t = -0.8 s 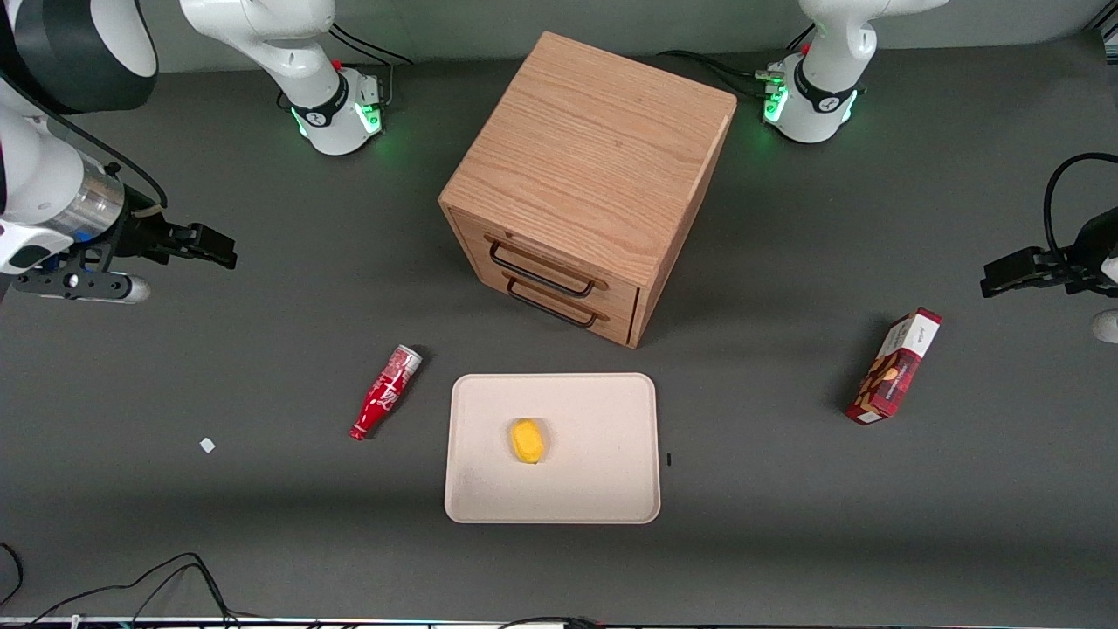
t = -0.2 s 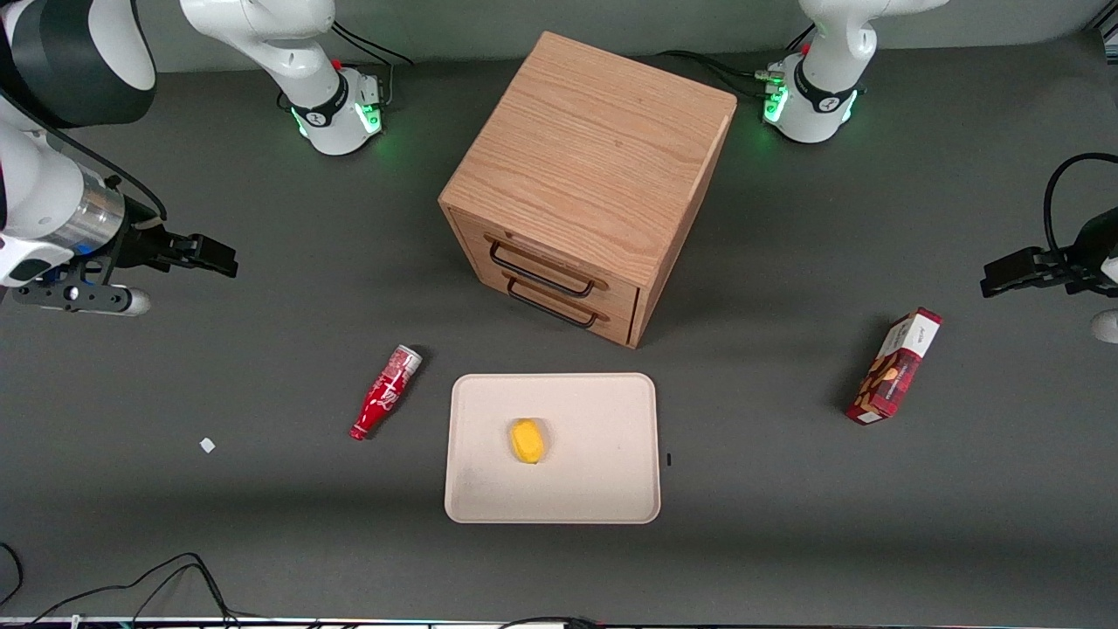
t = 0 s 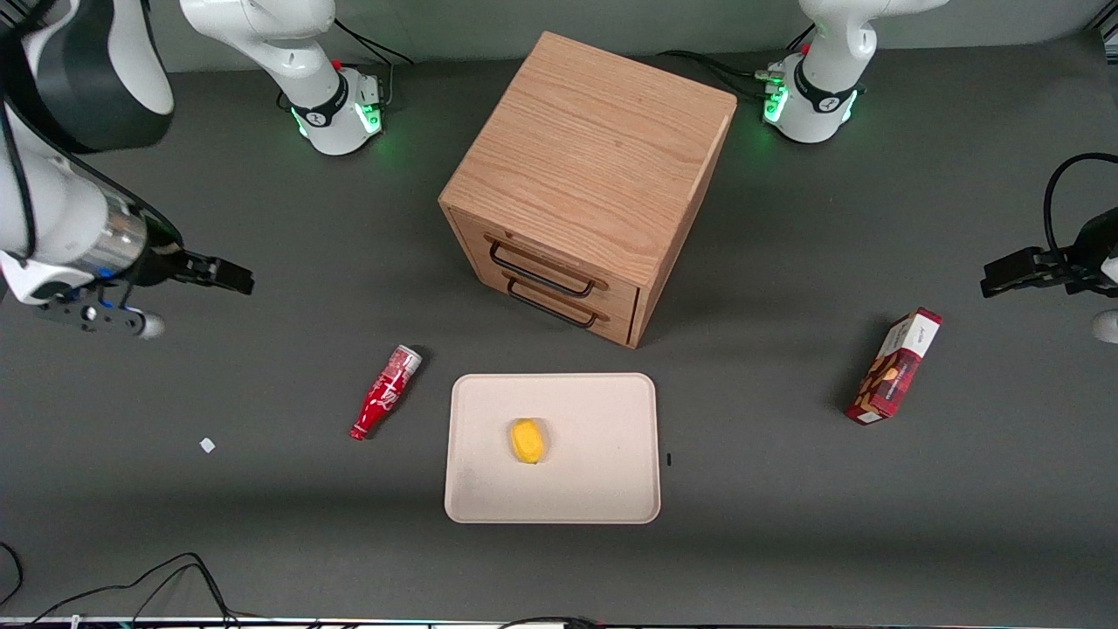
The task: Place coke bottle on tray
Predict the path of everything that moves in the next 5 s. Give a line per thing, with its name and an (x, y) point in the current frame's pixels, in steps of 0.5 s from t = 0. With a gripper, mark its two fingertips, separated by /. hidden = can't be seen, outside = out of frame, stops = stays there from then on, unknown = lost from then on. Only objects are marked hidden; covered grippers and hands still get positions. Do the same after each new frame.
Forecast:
red coke bottle: (386, 391) (386, 391) (386, 391) (386, 391) (386, 391) (386, 392) (380, 389) (319, 347) (271, 322) (337, 369) (412, 425)
gripper: (194, 278)/(252, 289) (309, 345)/(356, 369) (355, 363)/(392, 388) (368, 372)/(403, 397) (373, 376)/(407, 401) (380, 382)/(401, 397) (379, 383)/(399, 397) (331, 345)/(356, 361) (257, 301)/(285, 319) (308, 345)/(337, 361) (427, 425)/(456, 431)

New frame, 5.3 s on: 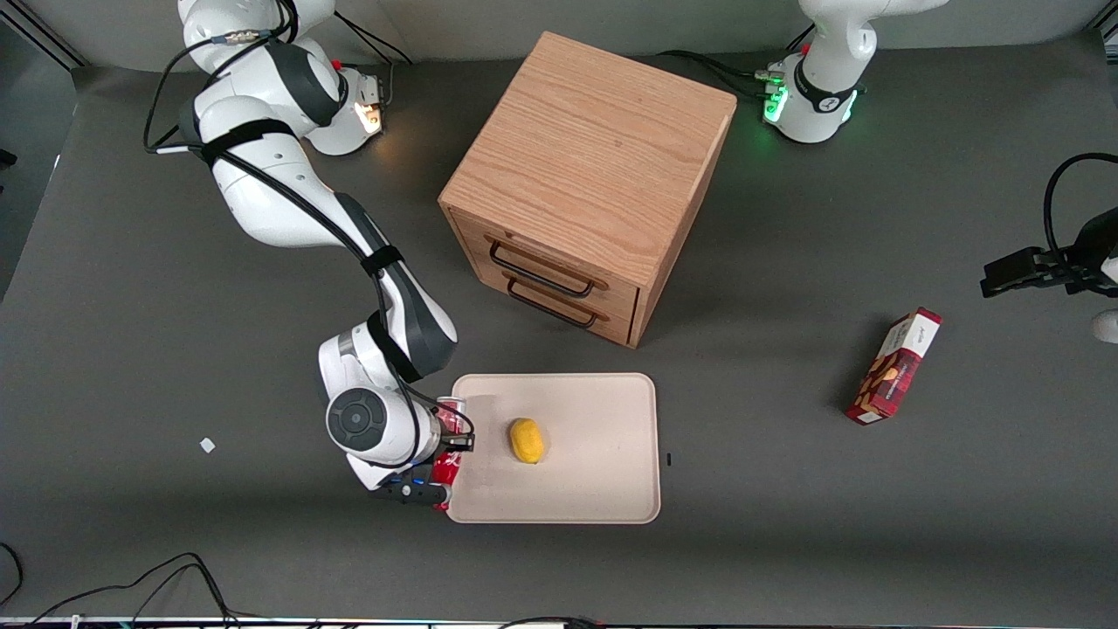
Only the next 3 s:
red coke bottle: (447, 454) (458, 454) (466, 456) (473, 455) stops
gripper: (436, 444)/(464, 446) (450, 446)/(477, 447) (447, 448)/(483, 450) (440, 449)/(487, 451) (439, 450)/(486, 452) (390, 434)/(442, 440) (283, 373)/(339, 380)

